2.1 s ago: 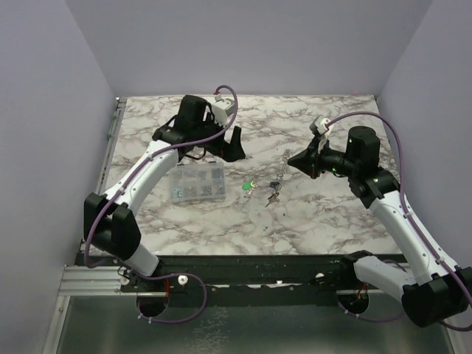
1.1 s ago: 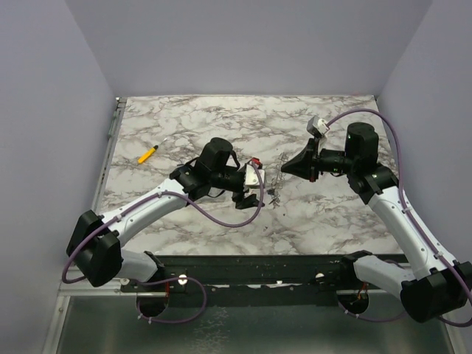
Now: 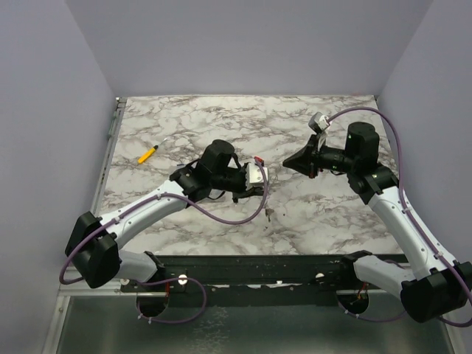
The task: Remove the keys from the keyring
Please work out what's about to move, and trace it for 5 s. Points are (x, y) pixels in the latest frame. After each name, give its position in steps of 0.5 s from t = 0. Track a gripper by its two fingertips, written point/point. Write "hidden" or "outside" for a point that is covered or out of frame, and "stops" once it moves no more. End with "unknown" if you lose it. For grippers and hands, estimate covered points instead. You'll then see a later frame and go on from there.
large flat metal keyring: (267, 185) (255, 191) (261, 179) (270, 191) (269, 190) (269, 190) (264, 193) (258, 206) (260, 208) (272, 198) (263, 199)
key with black tag: (268, 212) hidden (243, 182) hidden hidden hidden hidden hidden hidden hidden hidden
robot's left gripper: (264, 193)/(264, 193) (256, 176)/(256, 177) (265, 168)/(265, 168) (267, 179)/(267, 180) (270, 177)/(270, 178) (265, 181)/(265, 181) (261, 184)/(261, 185) (264, 178)/(264, 178) (267, 180)/(267, 180) (271, 178)/(271, 179) (269, 174)/(269, 175)
robot's right gripper: (284, 162)/(284, 161) (280, 182)/(284, 173) (280, 183)/(285, 165) (278, 189)/(280, 170) (277, 195)/(279, 177) (281, 183)/(282, 164) (280, 184)/(281, 171) (277, 181)/(277, 172) (274, 185)/(273, 177) (273, 186)/(272, 180) (273, 178)/(273, 178)

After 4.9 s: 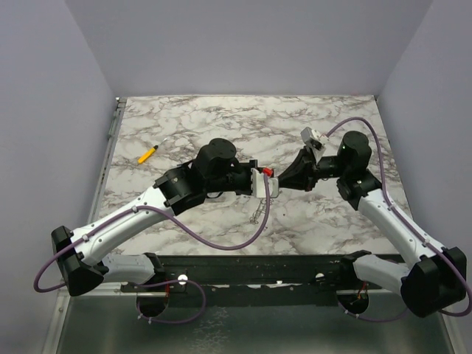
large flat metal keyring: (263, 201) (263, 195) (261, 198) (260, 195) (255, 201) (256, 205) (266, 209) (261, 206) (264, 198) (257, 196) (254, 197)
key with blue tag: hidden hidden hidden hidden (254, 195) (258, 207) (262, 210) (263, 207) (262, 201) (262, 196) (260, 195)
key with black tag: hidden hidden hidden hidden (245, 209) (248, 217) (254, 217) (248, 209) (254, 208) (253, 210) (244, 211)
robot's left gripper: (270, 176)/(270, 177) (269, 172)/(269, 172) (265, 175)/(265, 175) (259, 177)/(260, 177) (253, 186)/(254, 187) (262, 204)/(262, 204) (265, 205)/(265, 205) (265, 201)/(265, 201) (263, 193)/(263, 193) (263, 190)/(263, 189) (262, 189)/(263, 189)
robot's right gripper: (273, 183)/(273, 183) (272, 178)/(272, 178) (270, 186)/(270, 172) (287, 171)/(293, 157) (287, 187)/(289, 180) (282, 186)/(283, 182) (278, 192)/(279, 182) (276, 202)/(278, 181) (269, 195)/(274, 173) (267, 185)/(269, 174) (267, 197)/(268, 182)

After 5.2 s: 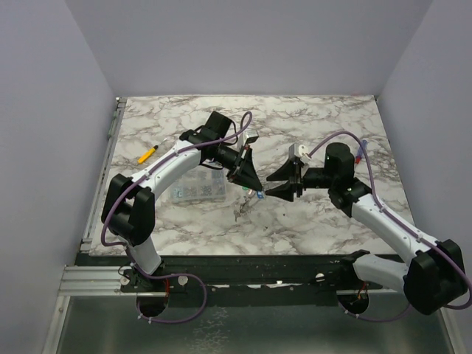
large flat metal keyring: (253, 198) (253, 198) (255, 198) (255, 193) (259, 194) (258, 196) (256, 197) (258, 197) (255, 190) (257, 175) (260, 176)
key with blue tag: (260, 194) (259, 193) (259, 193) (258, 191) (252, 190) (253, 191) (255, 192) (256, 192) (255, 188) (253, 178) (255, 179)
key with black tag: (240, 211) (243, 207) (245, 203) (240, 195) (239, 198) (240, 203) (241, 206) (247, 204) (245, 203) (249, 198) (265, 193)
robot's left gripper: (262, 188)/(262, 188) (261, 188)/(261, 188) (261, 188)/(261, 187) (260, 186)/(261, 186) (251, 184)/(251, 184) (256, 185)/(256, 185) (256, 186)/(256, 186) (257, 187)/(258, 187) (256, 181)/(256, 181) (253, 171)/(253, 171) (257, 173)/(257, 173)
robot's right gripper: (265, 192)/(266, 179) (262, 192)/(262, 180) (260, 198)/(260, 181) (260, 187)/(260, 186) (261, 184)/(261, 184) (260, 189)/(261, 183) (260, 194)/(261, 182) (257, 189)/(258, 180) (258, 179)/(258, 179) (259, 166)/(259, 165) (256, 166)/(256, 166)

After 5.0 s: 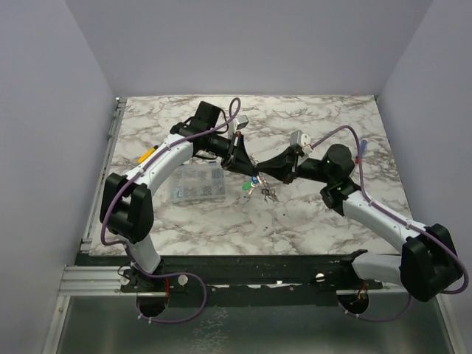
large flat metal keyring: (260, 176) (257, 172) (250, 182) (255, 184) (256, 185) (253, 181) (249, 172) (246, 173) (254, 177) (250, 183) (249, 193)
key with blue tag: (255, 179) (253, 176) (252, 174) (252, 174) (252, 176) (251, 177) (251, 176) (250, 178) (252, 183) (250, 189) (249, 192)
key with black tag: (265, 193) (256, 195) (235, 193) (237, 186) (239, 190) (237, 190) (232, 182) (235, 181) (242, 193) (242, 201) (248, 211)
robot's left gripper: (257, 173)/(257, 173) (254, 170)/(254, 170) (253, 169)/(254, 169) (253, 169)/(253, 169) (253, 171)/(253, 171) (252, 173)/(253, 173) (251, 170)/(251, 170) (250, 172)/(251, 172) (253, 177)/(253, 177) (250, 185)/(250, 185) (249, 187)/(250, 186)
robot's right gripper: (256, 166)/(256, 166) (260, 169)/(260, 169) (262, 179)/(263, 174) (263, 173)/(265, 163) (254, 176)/(257, 166) (251, 173)/(255, 163) (254, 166)/(254, 165) (257, 164)/(257, 163) (252, 167)/(252, 167) (253, 167)/(253, 167) (256, 182)/(258, 173)

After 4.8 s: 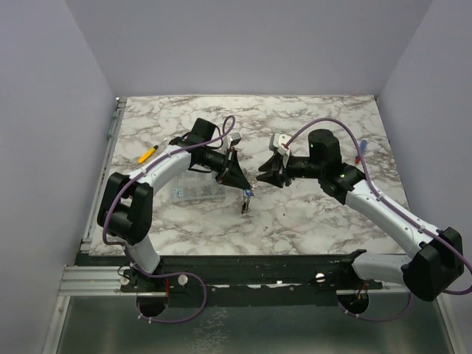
large flat metal keyring: (249, 191) (249, 195) (249, 194) (250, 189) (250, 189) (250, 184) (256, 174) (283, 164) (306, 164) (309, 167) (308, 171)
key with blue tag: (249, 192) (249, 192) (249, 192) (248, 192) (249, 192) (245, 187) (243, 187) (244, 185) (260, 192) (270, 193) (270, 193)
key with black tag: (244, 208) (253, 215) (243, 210) (250, 209) (251, 206) (260, 201) (264, 192) (284, 184) (297, 183) (295, 183) (294, 189)
robot's left gripper: (249, 186)/(250, 186) (249, 187)/(250, 187) (250, 187)/(250, 187) (250, 187)/(250, 186) (250, 186)/(250, 186) (245, 181)/(246, 181) (244, 181)/(245, 181) (238, 177)/(238, 177) (264, 189)/(265, 189) (270, 188)/(275, 191) (267, 177)/(285, 185)
robot's right gripper: (256, 178)/(258, 169) (255, 192)/(257, 180) (250, 194)/(252, 181) (248, 187)/(249, 179) (247, 181)/(247, 180) (253, 174)/(253, 174) (260, 166)/(260, 166) (290, 154)/(290, 154) (315, 153)/(315, 153) (315, 158)/(315, 158) (314, 162)/(314, 162)

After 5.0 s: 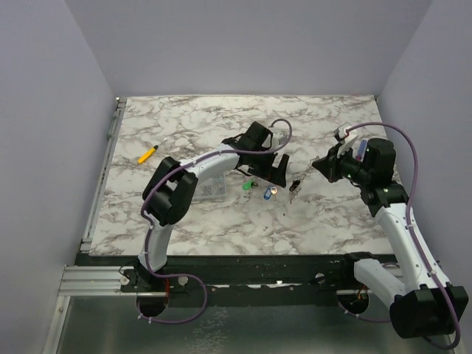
large flat metal keyring: (308, 171) (304, 138) (308, 133) (315, 152) (318, 173) (316, 176) (314, 168) (310, 159) (309, 172) (304, 187) (306, 190)
key with black tag: (294, 189) (296, 158) (297, 148) (315, 169) (309, 181) (307, 189) (308, 187) (307, 179) (305, 190) (300, 206) (300, 209)
robot's left gripper: (267, 178)/(285, 186) (257, 158)/(275, 163) (254, 153)/(272, 158) (253, 153)/(272, 158) (253, 152)/(271, 157) (253, 153)/(272, 158) (253, 155)/(271, 160) (253, 154)/(271, 159) (252, 153)/(270, 158) (244, 143)/(262, 148) (219, 136)/(239, 140)
robot's right gripper: (314, 162)/(314, 162) (311, 134)/(311, 134) (316, 135)/(316, 135) (325, 163)/(325, 163) (327, 185)/(327, 184) (323, 191)/(323, 191) (322, 176)/(322, 176) (318, 172)/(318, 172) (316, 189)/(316, 189) (310, 213)/(314, 209) (305, 184)/(322, 171)

